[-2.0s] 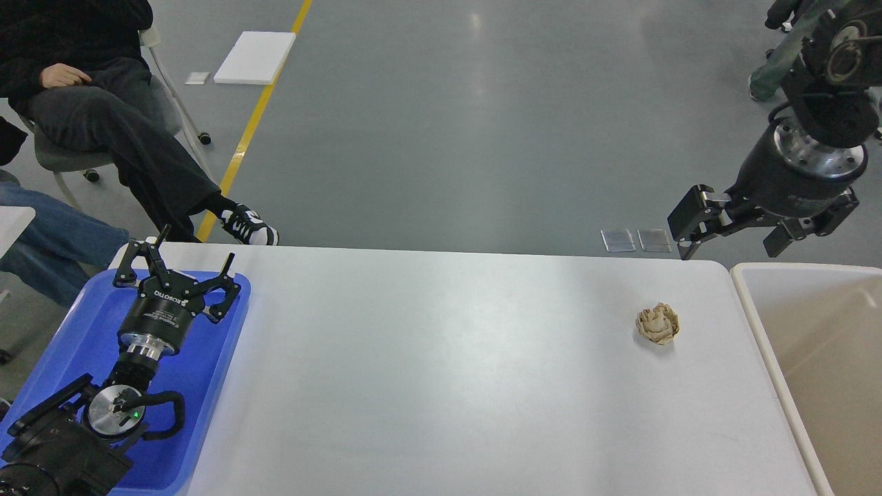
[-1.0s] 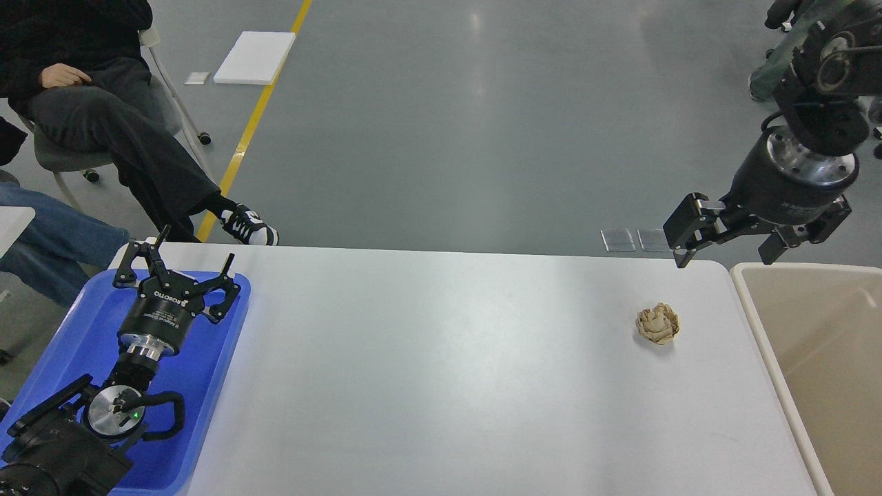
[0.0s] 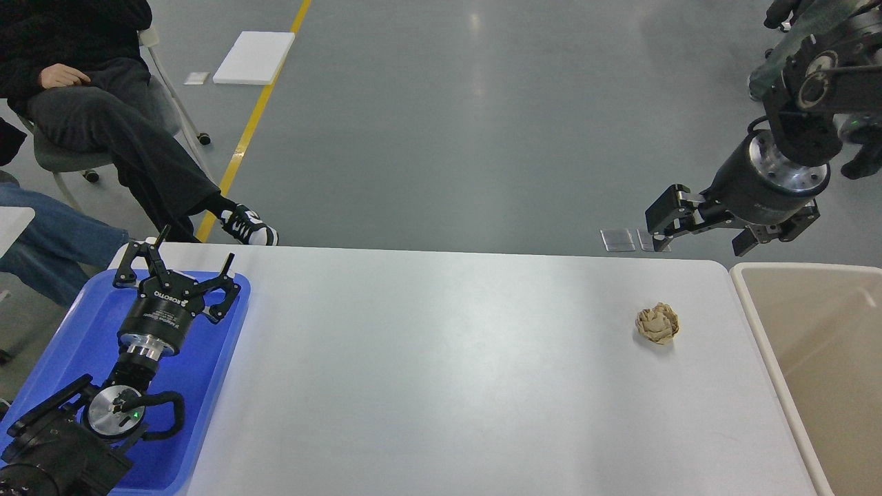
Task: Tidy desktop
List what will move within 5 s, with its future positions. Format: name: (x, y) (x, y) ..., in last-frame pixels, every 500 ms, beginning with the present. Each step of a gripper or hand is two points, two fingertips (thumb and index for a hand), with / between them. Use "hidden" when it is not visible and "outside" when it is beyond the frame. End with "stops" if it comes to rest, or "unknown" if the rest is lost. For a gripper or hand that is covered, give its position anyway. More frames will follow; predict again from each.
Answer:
human hand on the right: outside outside outside outside outside outside (49, 5)/(41, 10) (44, 36)/(36, 42) (42, 47)/(34, 54) stops
robot's right gripper: (649, 234)/(720, 241) (642, 237)/(704, 247) (643, 274)/(698, 285) (652, 282)/(705, 293) (643, 293)/(694, 306) (637, 295)/(687, 310) (639, 298)/(687, 314) (635, 301)/(683, 317) (650, 309)/(667, 315) (652, 315)/(652, 315) (644, 311)/(644, 311)

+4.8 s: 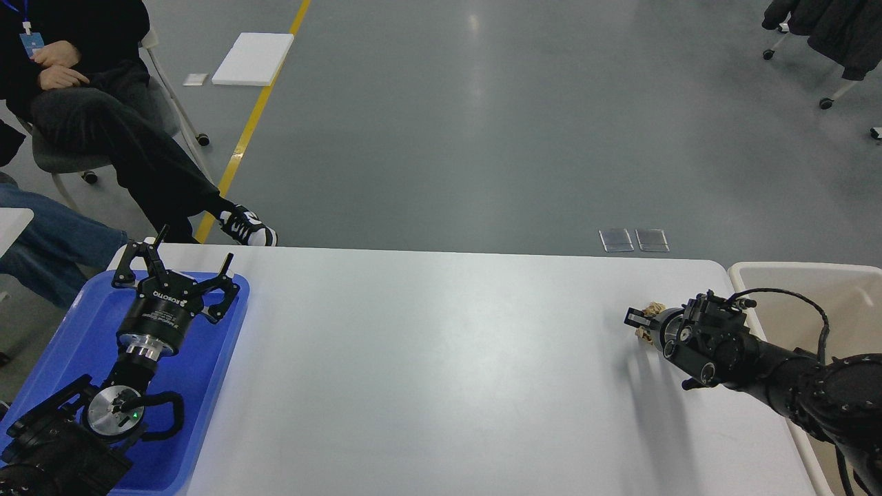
crumpled brown paper ball: (656, 322) (658, 303) (672, 282) (693, 256) (713, 216) (767, 204) hidden hidden hidden hidden (859, 393)
robot's right gripper: (649, 316)/(649, 316) (647, 289)/(647, 289) (666, 274)/(666, 274) (682, 238)/(682, 238) (697, 193)/(697, 193) (747, 178)/(747, 178) (874, 237)/(874, 237) outside outside outside outside

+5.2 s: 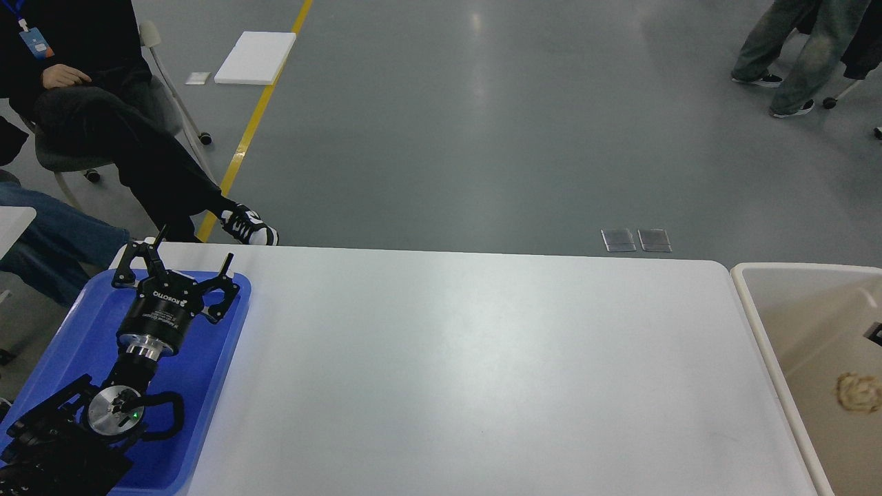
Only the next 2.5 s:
human hand on the right: outside (90, 77)/(94, 88) (87, 77)/(92, 90) (92, 80)/(100, 92) (97, 83)/(107, 96) (102, 85)/(114, 99)
robot's right gripper: outside outside (811, 246)/(829, 298) (731, 179)/(712, 229) (705, 191)/(665, 230) (716, 209)/(670, 242)

